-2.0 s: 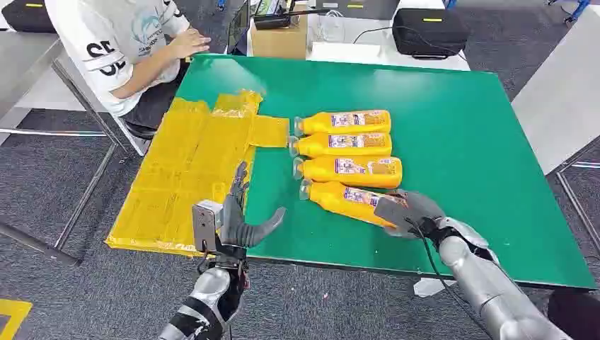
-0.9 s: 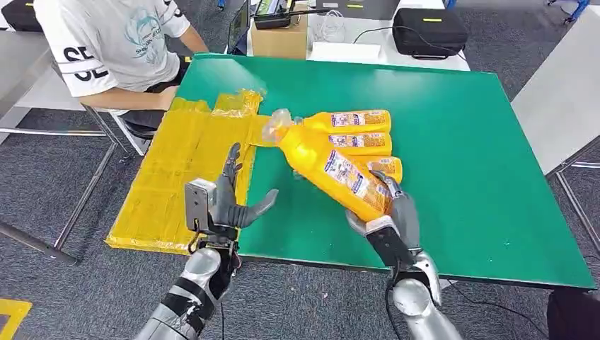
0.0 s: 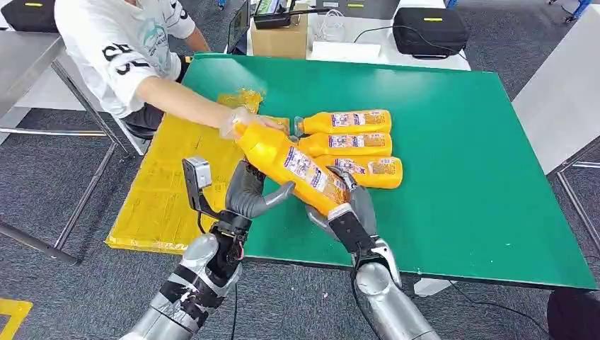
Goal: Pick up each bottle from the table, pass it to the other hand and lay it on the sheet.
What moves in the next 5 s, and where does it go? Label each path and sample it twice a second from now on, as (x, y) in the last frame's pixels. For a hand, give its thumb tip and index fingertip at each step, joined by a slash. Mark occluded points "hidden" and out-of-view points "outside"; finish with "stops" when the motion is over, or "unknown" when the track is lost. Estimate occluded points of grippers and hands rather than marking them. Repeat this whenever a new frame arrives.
orange detergent bottle: (291, 165) (282, 170) (271, 169) (226, 146) (193, 129) (184, 156) (187, 182) (189, 185) (189, 187) (190, 174) (196, 115)
orange detergent bottle: (350, 171) (361, 208) (363, 220) stops
left robot hand: (292, 184)/(262, 146) (292, 179)/(262, 146) (280, 172)/(250, 144) (245, 153)/(214, 131) (220, 141)/(183, 122) (208, 167)/(203, 134) (211, 195)/(221, 169) (219, 193)/(225, 160) (225, 188)/(227, 152) (219, 177)/(219, 147) (204, 173)/(198, 138)
right robot hand: (307, 207)/(329, 166) (298, 213)/(318, 172) (299, 213)/(323, 163) (324, 195)/(365, 147) (344, 183)/(397, 135) (343, 183)/(391, 133) (343, 184)/(388, 132) (345, 188)/(387, 138) (346, 192)/(386, 143) (350, 199)/(382, 154) (358, 227)/(374, 175)
human hand: (284, 127)/(292, 142) (302, 199)/(302, 214) (295, 203)/(302, 221) (216, 123)/(221, 138) (171, 85)/(175, 90) (172, 89)/(175, 96) (172, 89)/(175, 96) (163, 77)/(169, 85) (157, 87)/(160, 100) (160, 153)/(147, 176) (165, 97)/(161, 116)

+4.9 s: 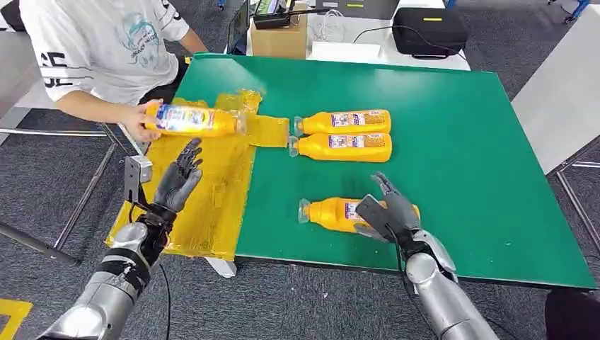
orange detergent bottle: (192, 120) (207, 100) stops
orange detergent bottle: (362, 216) (366, 217) (377, 238) (380, 256) stops
left robot hand: (201, 172)/(199, 139) (219, 176)/(201, 134) (234, 181)/(217, 133) (233, 183)/(217, 135) (223, 185)/(198, 140) (207, 183)/(173, 139) (205, 179)/(171, 137) (203, 178)/(168, 138) (199, 184)/(164, 144) stops
right robot hand: (357, 226)/(374, 175) (368, 228)/(377, 181) (403, 225)/(402, 195) (420, 215)/(423, 188) (398, 190)/(408, 154) (382, 190)/(399, 147) (371, 205)/(389, 160) (361, 235)/(367, 188) (365, 247)/(372, 199) (372, 257)/(384, 209) (382, 266)/(396, 221)
human hand: (161, 101)/(157, 122) (175, 85)/(171, 98) (168, 89)/(166, 101) stops

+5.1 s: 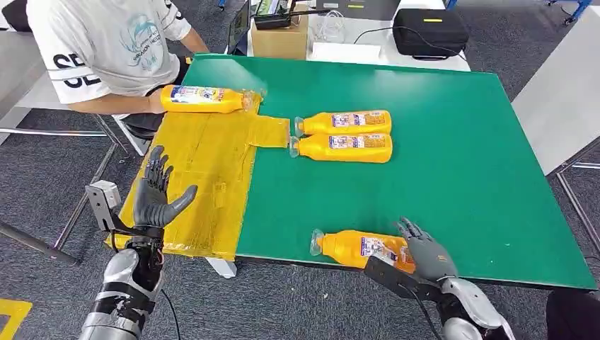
orange detergent bottle: (380, 252) (384, 255) (380, 243) (340, 191) (309, 156) (286, 158) (266, 170) (266, 175) (231, 169) (195, 163) (162, 161)
orange detergent bottle: (342, 147) (342, 147) (342, 147) (342, 147) (342, 147) (342, 147) (342, 147) (342, 147) (348, 171) (353, 195) (357, 215)
left robot hand: (195, 187)/(161, 147) (198, 183)/(166, 142) (199, 181)/(168, 142) (206, 182)/(172, 143) (246, 180)/(218, 135) (275, 185)/(250, 136) (281, 185)/(262, 132) (280, 179)/(272, 136) (250, 175)/(245, 132) (219, 171)/(218, 128) (190, 170)/(195, 131)
right robot hand: (384, 268)/(398, 224) (402, 274)/(410, 234) (407, 268)/(412, 227) (366, 232)/(374, 189) (319, 207)/(341, 166) (297, 208)/(317, 167) (280, 217)/(296, 177) (276, 219)/(292, 179) (301, 206)/(334, 162) (327, 193)/(375, 144) (357, 182)/(419, 131)
human hand: (166, 89)/(165, 101) (166, 89)/(165, 101) (166, 89)/(165, 101) (166, 89)/(165, 101) (166, 89)/(165, 101) (166, 89)/(165, 101) (166, 89)/(165, 101) (171, 82)/(169, 93) (220, 122)/(219, 138) (269, 163)/(270, 182) (307, 193)/(303, 219)

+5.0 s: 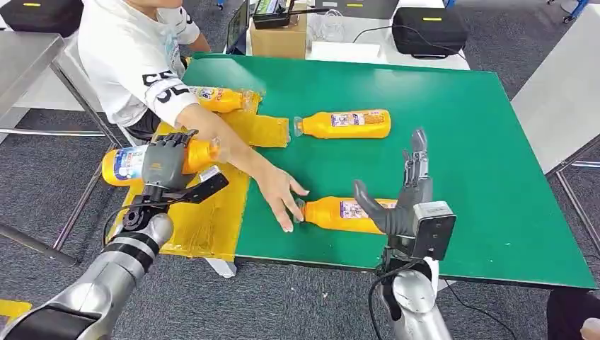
orange detergent bottle: (162, 161) (148, 170) (161, 190) (165, 185) (161, 194) (160, 195) (162, 195) (166, 195) (195, 117) stops
orange detergent bottle: (357, 215) (357, 215) (357, 215) (357, 215) (357, 215) (357, 215) (361, 215) (371, 216) (397, 224) (350, 186) (315, 156)
left robot hand: (190, 170)/(195, 131) (181, 180)/(184, 143) (191, 200)/(201, 176) (201, 196)/(207, 166) (194, 188)/(200, 152) (204, 172)/(191, 131) (215, 167)/(189, 123) (222, 172)/(191, 126) (226, 173)/(198, 129) (226, 175)/(191, 136) (252, 170)/(223, 126)
right robot hand: (357, 182)/(419, 131) (371, 181)/(435, 133) (371, 180)/(431, 130) (372, 181)/(432, 130) (364, 184)/(404, 140) (349, 196)/(379, 151) (349, 215)/(368, 170) (368, 235)/(377, 191) (403, 239)/(397, 203) (353, 210)/(359, 170) (317, 190)/(335, 152)
human hand: (307, 193)/(303, 219) (240, 43)/(246, 52) (169, 46)/(176, 58) (167, 97)/(169, 106) (166, 98)/(168, 107) (166, 99)/(168, 107) (154, 125)/(151, 135) (125, 194)/(111, 206) (164, 98)/(160, 116) (150, 105)/(151, 116) (157, 104)/(157, 116)

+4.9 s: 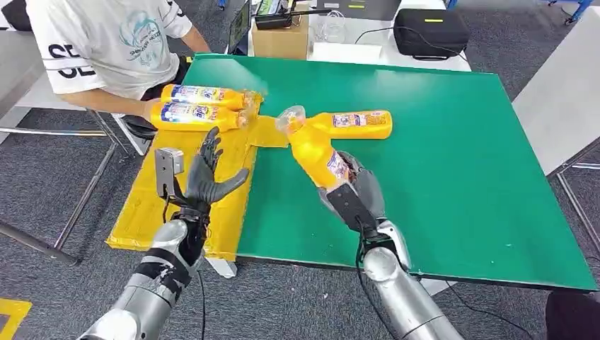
orange detergent bottle: (318, 157) (302, 153) (272, 165) (263, 169) (248, 168) (204, 156) (190, 159) (182, 165) (183, 173) (182, 178) (182, 182)
orange detergent bottle: (344, 124) (344, 124) (344, 124) (344, 124) (344, 124) (344, 124) (344, 124) (345, 144) (347, 190) (349, 213) (349, 213)
left robot hand: (247, 170)/(217, 128) (268, 169)/(247, 120) (272, 169)/(253, 118) (269, 168)/(257, 125) (253, 156)/(250, 141) (226, 147)/(212, 132) (218, 167)/(218, 147) (212, 186)/(221, 165) (214, 198)/(225, 177) (224, 207)/(235, 172) (227, 214)/(226, 157)
right robot hand: (321, 191)/(337, 152) (305, 189)/(323, 149) (281, 198)/(292, 155) (270, 199)/(281, 158) (273, 196)/(289, 153) (299, 182)/(340, 128) (318, 180)/(364, 126) (330, 178)/(378, 122) (329, 174)/(376, 117) (328, 173)/(373, 118) (331, 174)/(368, 128)
human hand: (157, 102)/(157, 116) (156, 110)/(157, 120) (156, 110)/(157, 120) (156, 110)/(157, 120) (156, 110)/(157, 120) (172, 109)/(175, 120) (256, 102)/(265, 116) (307, 122)/(317, 141) (309, 174)/(315, 194) (295, 152)/(302, 167) (228, 75)/(235, 88)

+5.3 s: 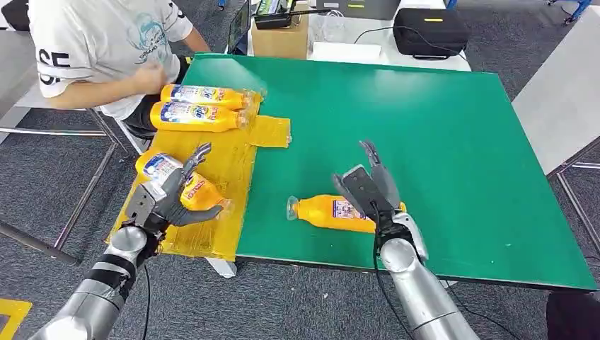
orange detergent bottle: (183, 181) (183, 182) (183, 182) (184, 182) (189, 169) (195, 147) (194, 134) stops
orange detergent bottle: (349, 213) (349, 213) (350, 208) (358, 202) (349, 182) (320, 157) (294, 144) (279, 147) (265, 154) (251, 154) (224, 146)
left robot hand: (222, 208)/(210, 146) (217, 187)/(190, 127) (220, 181)/(196, 119) (227, 173)/(206, 112) (228, 169)/(202, 116) (235, 168)/(206, 120) (258, 168)/(235, 119) (268, 170)/(250, 119) (268, 165)/(257, 114) (259, 155)/(252, 118) (236, 142)/(214, 111)
right robot hand: (335, 176)/(363, 142) (341, 209)/(371, 174) (358, 220)/(365, 184) (376, 218)/(365, 185) (363, 203)/(360, 169) (330, 193)/(343, 154) (306, 189)/(324, 149) (296, 190)/(309, 147) (283, 193)/(292, 147) (279, 193)/(292, 144) (289, 185)/(325, 130)
human hand: (160, 65)/(167, 77) (163, 92)/(164, 102) (163, 92)/(164, 102) (156, 69)/(161, 77) (157, 91)/(161, 100) (155, 123)/(157, 140) (150, 102)/(154, 119) (162, 95)/(162, 105) (155, 102)/(157, 112) stops

